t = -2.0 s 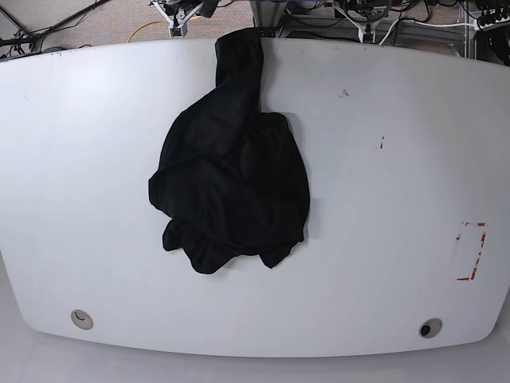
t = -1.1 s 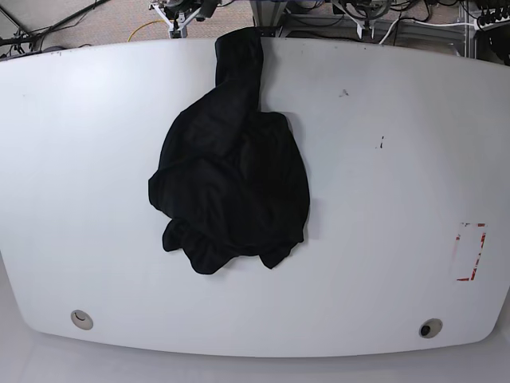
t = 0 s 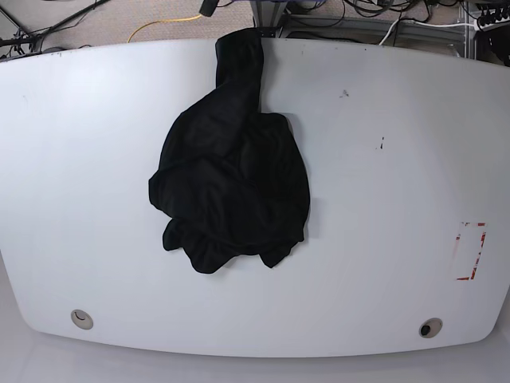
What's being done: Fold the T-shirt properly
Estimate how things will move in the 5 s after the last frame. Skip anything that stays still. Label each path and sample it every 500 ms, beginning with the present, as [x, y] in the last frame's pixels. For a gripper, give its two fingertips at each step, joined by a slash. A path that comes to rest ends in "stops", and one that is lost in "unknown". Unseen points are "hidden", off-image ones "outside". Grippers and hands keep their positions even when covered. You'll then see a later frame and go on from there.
black T-shirt: [233, 174] [233, 174] [233, 174] [233, 174] [233, 174] [233, 174] [233, 174] [233, 174] [233, 172] [229, 168] [221, 162]
robot's left gripper: outside outside [408, 24]/[379, 18] [414, 43]/[372, 37] [416, 51]/[374, 46] [417, 75]/[374, 70] [414, 92]/[372, 87] [407, 95]/[365, 90] [374, 131]/[331, 124] [326, 169]/[284, 160] [323, 170]/[283, 166]
robot's right gripper: outside outside [163, 19]/[150, 19] [172, 74]/[150, 74] [193, 121]/[172, 121] [176, 137]/[161, 130] [188, 142]/[175, 133] [188, 159]/[179, 151] [176, 146]/[175, 145] [164, 156]/[163, 156] [134, 162]/[133, 162]

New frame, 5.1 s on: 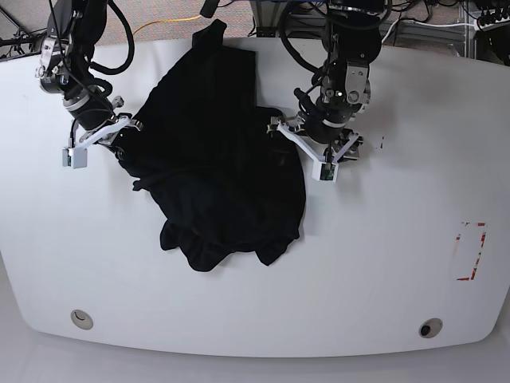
black T-shirt: [219, 161] [215, 160] [216, 163] [236, 203] [253, 242] [249, 252] [245, 261] [264, 232] [270, 189] [268, 169] [265, 165]
robot's left gripper: [325, 178]/[285, 175] [300, 185]/[282, 183] [300, 187]/[298, 187] [352, 231]/[351, 230] [391, 311]/[390, 310] [412, 373]/[410, 372] [410, 354]/[409, 353] [379, 203]/[378, 203] [375, 120]/[374, 119] [396, 100]/[395, 99] [415, 100]/[394, 91]
robot's right gripper: [134, 162]/[133, 162] [131, 160]/[130, 160] [121, 173]/[121, 173] [110, 224]/[109, 224] [109, 291]/[108, 291] [93, 377]/[93, 377] [92, 353]/[91, 353] [119, 245]/[118, 245] [128, 157]/[127, 157] [133, 124]/[132, 124] [128, 127]/[127, 127]

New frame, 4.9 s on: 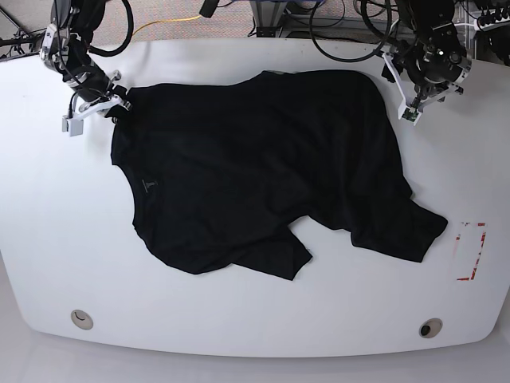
black T-shirt: [265, 165] [265, 165] [265, 165] [265, 165] [266, 166] [267, 166] [267, 167] [267, 167] [267, 167] [268, 167] [279, 166]
robot's left gripper: [415, 96]/[393, 87] [418, 150]/[398, 143] [398, 205]/[369, 190] [366, 203]/[339, 187] [373, 202]/[347, 187] [383, 199]/[357, 184] [391, 220]/[364, 201] [386, 202]/[361, 186] [377, 200]/[361, 191] [376, 206]/[376, 206] [451, 162]/[450, 162]
robot's right gripper: [127, 127]/[127, 127] [128, 128]/[127, 127] [136, 129]/[135, 129] [135, 131]/[135, 130] [135, 131]/[135, 131] [136, 134]/[136, 134] [137, 137]/[136, 137] [138, 138]/[137, 138] [139, 138]/[138, 137] [139, 138]/[138, 138] [139, 142]/[139, 141]

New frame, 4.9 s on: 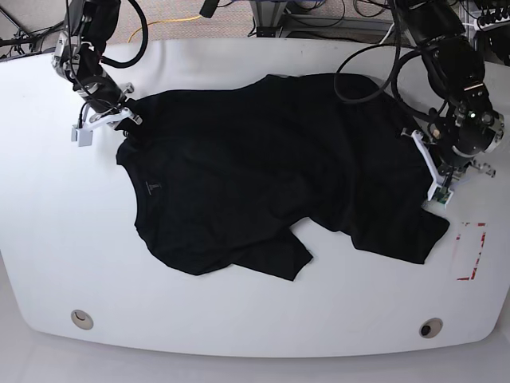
black T-shirt: [273, 167] [300, 164] [305, 158] [309, 153] stops
robot's left gripper: [435, 180]/[434, 180] [488, 103]/[487, 103] [501, 104]/[475, 98] outside/[484, 131] outside/[487, 143] outside/[486, 139] outside/[485, 138] outside/[481, 153] [496, 174]/[464, 181] [494, 180]/[465, 189] [468, 191]/[439, 194]
robot's right gripper: [139, 142]/[138, 141] [139, 141]/[138, 140] [149, 143]/[146, 141] [151, 179]/[132, 168] [156, 223]/[135, 211] [165, 257]/[142, 247] [194, 250]/[170, 245] [193, 244]/[191, 244] stops

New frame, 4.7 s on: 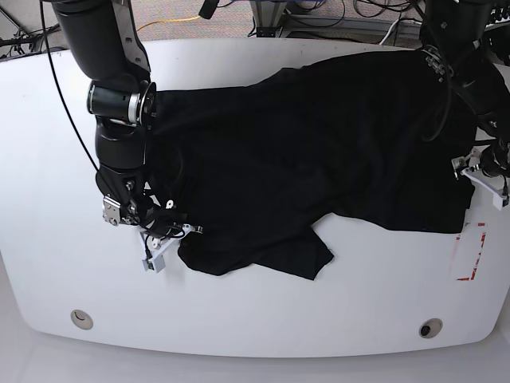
black T-shirt: [309, 152] [309, 152] [309, 152] [308, 166] [307, 188] [306, 211] [312, 322] [285, 288] [271, 214] [277, 170] [277, 163]
robot's left gripper: [485, 183]/[457, 192] [465, 189]/[437, 192] [462, 188]/[433, 189] [447, 199]/[447, 199] [475, 220]/[474, 220] [497, 269]/[497, 269] outside [488, 285]/[487, 285] [451, 161]/[450, 161] [448, 123]/[448, 123] [465, 112]/[445, 105]
robot's right gripper: [193, 243]/[191, 242] [193, 243]/[191, 242] [193, 239]/[192, 238] [193, 239]/[191, 239] [177, 262]/[175, 262] [146, 312]/[144, 313] outside [82, 314]/[80, 315] [107, 179]/[105, 179] [115, 129]/[112, 129] [119, 121]/[94, 121]

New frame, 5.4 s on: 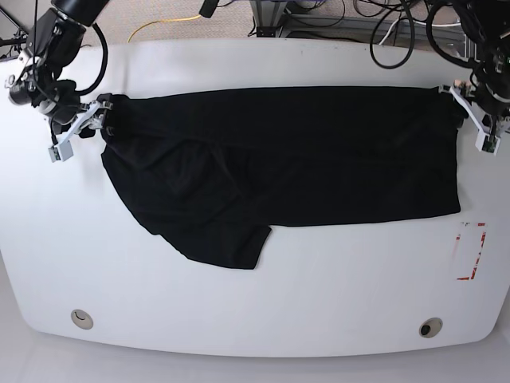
black T-shirt: [277, 163] [277, 163] [277, 163] [277, 163] [270, 156] [270, 156] [270, 156] [270, 156] [270, 156] [269, 156] [264, 153]
robot's left gripper: [480, 144]/[458, 138] [466, 174]/[446, 172] [460, 166]/[441, 165] [459, 160]/[440, 160] [450, 163]/[427, 158] [461, 169]/[433, 171] [450, 177]/[424, 179] [440, 175]/[413, 176] [430, 179]/[429, 179] [444, 180]/[443, 180] [480, 139]/[479, 139]
robot's right gripper: [119, 137]/[94, 139] [141, 161]/[113, 168] [151, 155]/[124, 163] [136, 157]/[134, 158] [125, 143]/[124, 144] [125, 145]/[124, 145] [132, 143]/[131, 144] [131, 149]/[129, 149] [131, 150]/[129, 151] [117, 150]/[116, 150] [116, 146]/[115, 146]

